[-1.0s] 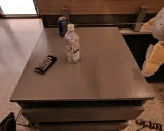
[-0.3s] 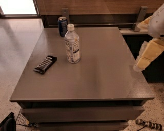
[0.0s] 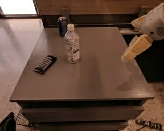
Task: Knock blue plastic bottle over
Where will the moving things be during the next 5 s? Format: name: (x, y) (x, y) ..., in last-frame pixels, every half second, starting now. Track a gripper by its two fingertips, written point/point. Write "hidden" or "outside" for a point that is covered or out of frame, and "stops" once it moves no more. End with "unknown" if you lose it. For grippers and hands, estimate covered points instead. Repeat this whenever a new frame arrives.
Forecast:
clear plastic bottle with white cap: (73, 46) (73, 46) (73, 46) (73, 46) (73, 46) (73, 46) (73, 46) (72, 45) (71, 45) (72, 44) (75, 41)
robot gripper with yellow fingers: (124, 60)/(132, 23) (102, 53)/(117, 24) (83, 45)/(103, 21) (81, 47)/(102, 23) (75, 50)/(97, 28) (69, 54)/(89, 34) (63, 55)/(81, 38) (65, 51)/(76, 40) (65, 49)/(74, 41) (66, 48)/(74, 40) (69, 45)/(77, 37)

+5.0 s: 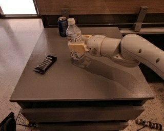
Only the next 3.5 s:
clear plastic bottle with white cap: (75, 41) (76, 34) (78, 32) (81, 39) (80, 44) (77, 48) (75, 51) (75, 52)
robot gripper with yellow fingers: (69, 45)/(77, 37) (70, 40)/(77, 30) (73, 39)/(77, 29) (75, 45)/(79, 35) (74, 49)/(78, 39) (72, 52)/(76, 43) (70, 56)/(73, 46) (70, 56)/(73, 46)

